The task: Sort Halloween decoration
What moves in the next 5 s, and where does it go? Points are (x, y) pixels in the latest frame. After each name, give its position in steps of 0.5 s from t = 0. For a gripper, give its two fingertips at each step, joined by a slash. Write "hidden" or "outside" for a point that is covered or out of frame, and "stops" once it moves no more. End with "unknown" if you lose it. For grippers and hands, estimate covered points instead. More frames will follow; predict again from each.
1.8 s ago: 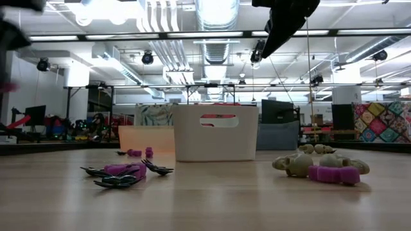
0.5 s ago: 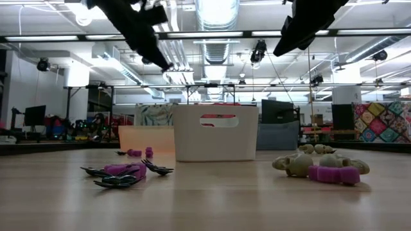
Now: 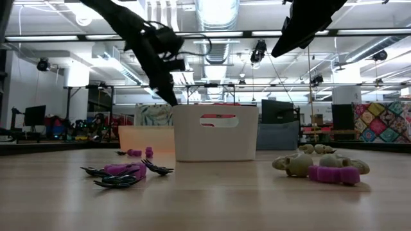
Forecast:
robot's left gripper: (175, 108)/(175, 108) (168, 133)/(168, 133) (170, 138)/(169, 138) (170, 130)/(170, 131) (188, 83)/(189, 79) (200, 45)/(199, 40) (190, 12)/(189, 5) outside stops
robot's right gripper: (275, 54)/(274, 56) (275, 54)/(274, 56) (274, 54)/(273, 56) (274, 54)/(274, 56) (276, 59)/(276, 61) (281, 53)/(281, 57) (297, 62)/(297, 66) (318, 85)/(318, 89) (339, 127)/(337, 128) (372, 141)/(349, 141) (356, 164)/(335, 160)

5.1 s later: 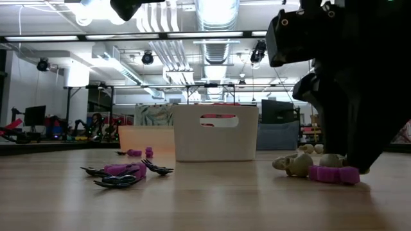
small beige skull: (343, 165) (340, 163) (338, 162) (285, 89) (227, 89) (202, 92) hidden hidden hidden hidden hidden
robot's left gripper: outside outside outside outside outside outside outside (164, 4)/outside (160, 10)/(159, 3) (134, 54)/(129, 52) (129, 111)/(123, 112)
robot's right gripper: (353, 167)/(333, 162) (348, 176)/(341, 174) (349, 168)/(346, 167) (292, 95)/(291, 95) (232, 92)/(232, 93) (206, 112)/(206, 112) (205, 113)/(206, 113) (230, 82)/(230, 83) (257, 47)/(255, 51) (272, 29)/(267, 35) (269, 26)/(263, 32)

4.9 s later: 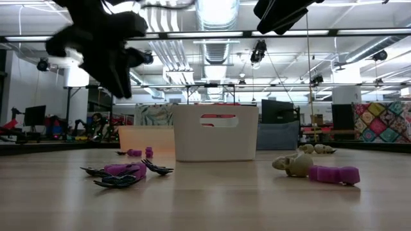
purple candy-shaped decoration: (134, 153) (134, 153) (134, 153) (134, 153) (135, 147) (135, 138) hidden hidden hidden hidden hidden
robot's left gripper: (128, 100)/(122, 100) (127, 139)/(122, 140) (136, 144)/(129, 146) (137, 149)/(128, 151) (131, 153)/(129, 154) (129, 142)/(129, 142) (156, 104)/(156, 104) (162, 109)/(162, 109) (153, 136)/(153, 136) (154, 136)/(153, 137) (160, 117)/(160, 116)
robot's right gripper: (268, 25)/(263, 31) (272, 34)/(267, 39) (272, 36)/(267, 41) (272, 36)/(267, 41) (270, 35)/(265, 40) (269, 33)/(264, 39) (267, 32)/(262, 37) (267, 32)/(262, 37) (266, 35)/(262, 40) (265, 35)/(260, 40) (265, 38)/(260, 43)

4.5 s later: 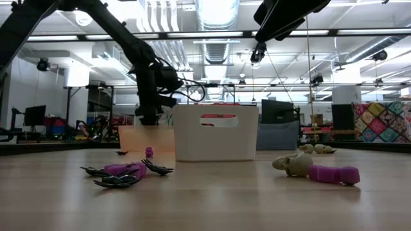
black plastic spider: (121, 153) (121, 153) (121, 153) (121, 153) (121, 153) (121, 153) (121, 153) (121, 153) (121, 153) (128, 135) (154, 79)
robot's left gripper: (154, 136)/(153, 137) (160, 117)/(160, 116) (166, 85)/(165, 84) (156, 80)/(155, 78) (137, 110)/(137, 110) (123, 136)/(121, 139) (123, 138)/(122, 142) (122, 152)/(123, 157) (120, 155)/(120, 155) (131, 131)/(131, 131) (156, 43)/(156, 43)
robot's right gripper: (265, 35)/(260, 40) (265, 38)/(260, 43) (263, 37)/(259, 41) (253, 20)/(250, 25) (269, 5)/(267, 9) (271, 5)/(269, 9) (269, 12)/(268, 16) (269, 13)/(267, 17) (269, 13)/(267, 17) (269, 13)/(267, 17) (248, 20)/(247, 23)

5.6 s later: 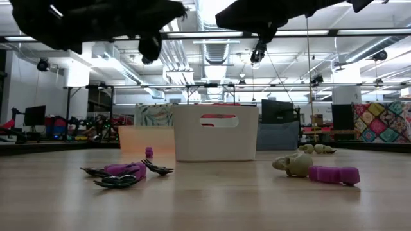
black plastic spider: (185, 12) (211, 13) (211, 11) (210, 6) (210, 4) (210, 5) (212, 12) (226, 46) (251, 97) hidden hidden
robot's left gripper: (183, 9)/(183, 9) (210, 8)/(210, 8) (210, 6)/(210, 6) (212, 0)/(212, 0) (212, 1)/(212, 1) (212, 2)/(212, 1) (214, 15)/(211, 4) (207, 47)/(204, 35) (203, 35)/(200, 22) (205, 31)/(202, 18) (205, 32)/(202, 19)
robot's right gripper: (218, 21)/(218, 24) (217, 19)/(219, 25) (215, 16)/(217, 24) (212, 10)/(214, 16) (212, 12)/(213, 14) (213, 13)/(213, 13) (214, 11)/(214, 11) (226, 39)/(226, 39) (255, 99)/(255, 99) (255, 131)/(255, 131) (256, 133)/(257, 133)

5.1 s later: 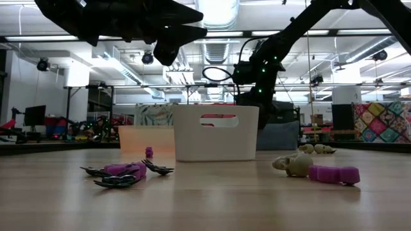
purple candy-shaped decoration: (149, 153) (149, 153) (149, 153) (149, 153) (149, 153) (149, 153) (147, 153) (142, 151) (131, 137) (141, 98) (165, 78)
robot's left gripper: (205, 32)/(202, 20) (196, 69)/(196, 60) (154, 107)/(156, 100) (144, 122)/(150, 118) (142, 141)/(149, 138) (147, 150)/(154, 148) (145, 153)/(148, 152) (144, 148)/(144, 148) (134, 136)/(134, 136) (144, 94)/(144, 94) (172, 80)/(172, 80)
robot's right gripper: (255, 133)/(257, 133) (253, 122)/(257, 122) (252, 90)/(254, 91) (259, 74)/(261, 78) (259, 72)/(260, 76) stops

